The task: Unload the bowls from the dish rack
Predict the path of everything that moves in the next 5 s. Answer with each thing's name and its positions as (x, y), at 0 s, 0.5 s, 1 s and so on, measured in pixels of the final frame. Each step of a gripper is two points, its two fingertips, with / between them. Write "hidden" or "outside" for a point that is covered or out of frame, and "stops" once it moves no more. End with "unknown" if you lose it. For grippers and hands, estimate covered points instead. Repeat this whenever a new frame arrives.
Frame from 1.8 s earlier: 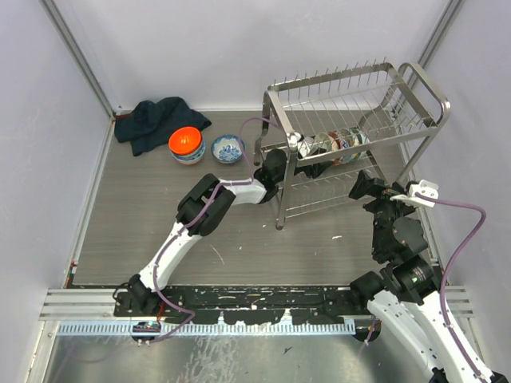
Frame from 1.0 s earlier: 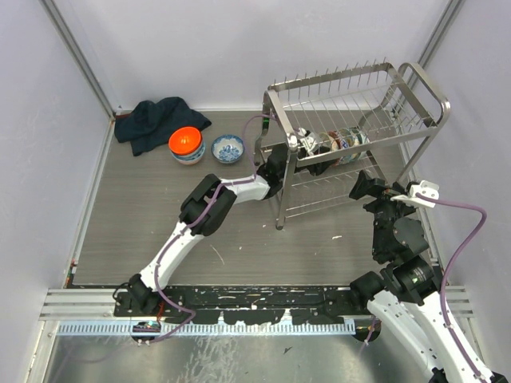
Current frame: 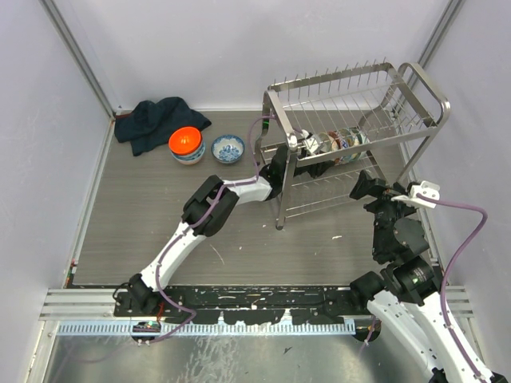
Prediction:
robot's left gripper: (329, 156)/(334, 162) (329, 161)/(331, 164) (327, 160)/(328, 161) (327, 159)/(327, 160) (326, 161)/(327, 161) (326, 162)/(326, 162) (324, 164)/(324, 165) (322, 165)/(322, 166) (318, 167)/(319, 168) (319, 166)/(319, 167) (322, 155)/(322, 156)

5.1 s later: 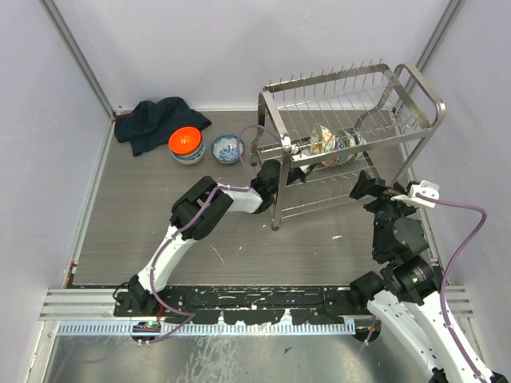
cream floral bowl: (322, 143) (315, 146) (307, 148) (297, 152) (286, 155) (275, 159) (260, 161) (240, 153) (230, 136) stops
robot's left gripper: (321, 156)/(321, 156) (314, 162)/(314, 162) (308, 165)/(308, 166) (299, 167)/(299, 167) (287, 171)/(287, 171) (278, 176)/(278, 176) (264, 180)/(264, 180) (245, 169)/(245, 169) (239, 155)/(239, 155) (233, 149)/(233, 149) (231, 154)/(231, 154)

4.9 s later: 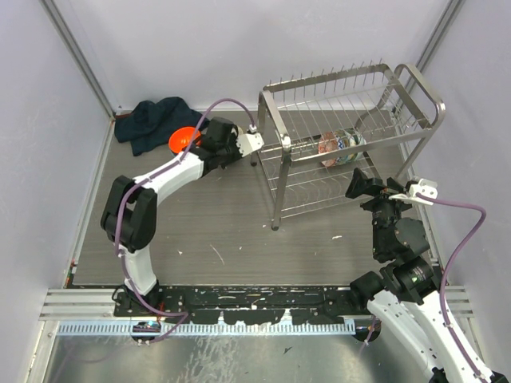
robot's left gripper: (232, 153)/(232, 153) (230, 155)/(230, 155) (228, 157)/(228, 157) (228, 156)/(228, 156) (229, 156)/(229, 156) (234, 157)/(234, 157) (233, 160)/(233, 160) (231, 156)/(233, 161) (228, 151)/(233, 159) (224, 144)/(229, 152) (202, 149)/(212, 156)
robot's right gripper: (356, 168)/(387, 177) (356, 168)/(387, 177) (355, 168)/(387, 176) (355, 168)/(387, 176) (355, 168)/(387, 176) (356, 168)/(387, 176) (356, 167)/(387, 176) (356, 167)/(387, 176) (356, 167)/(387, 176) (354, 167)/(385, 175) (343, 166)/(374, 174)

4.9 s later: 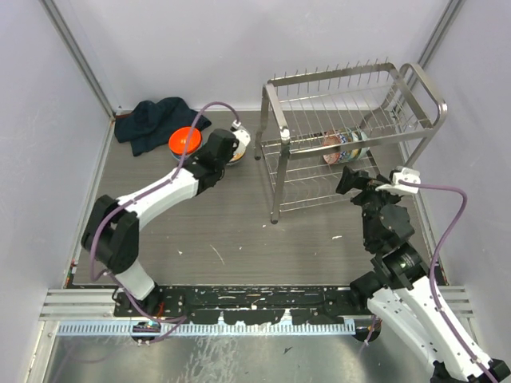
metal dish rack: (347, 137) (347, 137) (347, 137) (347, 137) (347, 137) (346, 135) (342, 130) (342, 124) (345, 119) stops
row of nested patterned bowls: (346, 146) (346, 146) (346, 146) (346, 146) (346, 146) (345, 146) (345, 143) (347, 140) (351, 137) stops
robot's left gripper: (207, 149)/(214, 156) (203, 161)/(217, 165) (245, 177)/(261, 187) (267, 190)/(282, 204) (269, 182)/(286, 199) (266, 172)/(284, 188) (264, 161)/(281, 176) (260, 143)/(278, 156) (262, 136)/(279, 149) stops
robot's right gripper: (345, 166)/(377, 174) (332, 173)/(362, 181) (334, 174)/(363, 183) (335, 172)/(365, 182) (337, 171)/(367, 181) (352, 171)/(381, 185) (380, 178)/(407, 198) (381, 180)/(408, 199) (381, 170)/(406, 188) (384, 165)/(404, 179) (384, 164)/(400, 176)

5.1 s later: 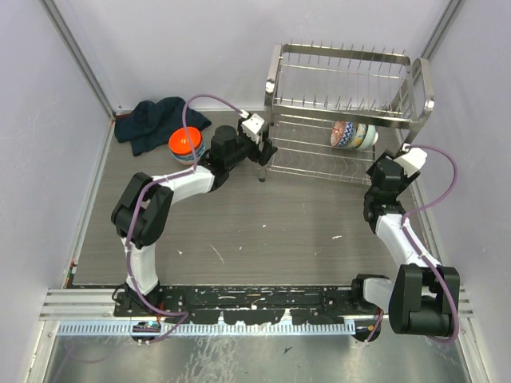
row of nested patterned bowls: (353, 134) (354, 134) (356, 136) (358, 145) stops
robot's left gripper: (261, 134)/(277, 147) (259, 135)/(275, 148) (258, 138)/(273, 151) (255, 139)/(271, 151) (239, 140)/(258, 150) (215, 154)/(238, 160) (255, 171)/(277, 183) (304, 164)/(322, 179) (322, 152)/(341, 168) (324, 146)/(344, 159) (324, 142)/(344, 153)
robot's right gripper: (384, 164)/(400, 175) (388, 161)/(397, 167) (387, 164)/(394, 169) (381, 176)/(388, 180) (376, 175)/(393, 186) (379, 173)/(399, 187) (373, 170)/(397, 184) (369, 167)/(395, 180) (372, 167)/(399, 182) (369, 168)/(397, 182) (367, 169)/(395, 182)

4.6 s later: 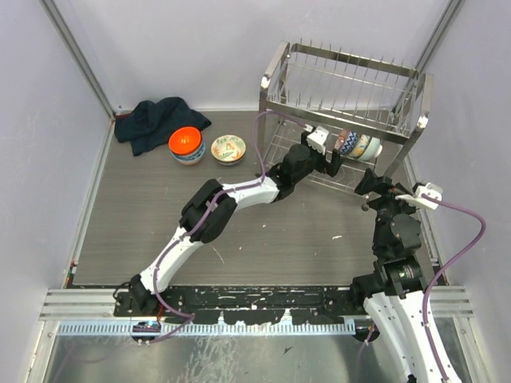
robot's left gripper: (324, 146)/(344, 158) (324, 142)/(343, 153) (327, 141)/(345, 150) (328, 139)/(344, 148) (331, 137)/(346, 144) (333, 137)/(346, 144) (334, 138)/(346, 145) (335, 139)/(347, 145) (337, 140)/(347, 145) (341, 142)/(346, 145) (343, 145)/(345, 146)
robot's right gripper: (369, 169)/(397, 182) (367, 169)/(395, 182) (367, 168)/(395, 182) (366, 168)/(394, 181) (365, 168)/(393, 180) (365, 168)/(393, 180) (367, 168)/(395, 181) (375, 172)/(403, 189) stops

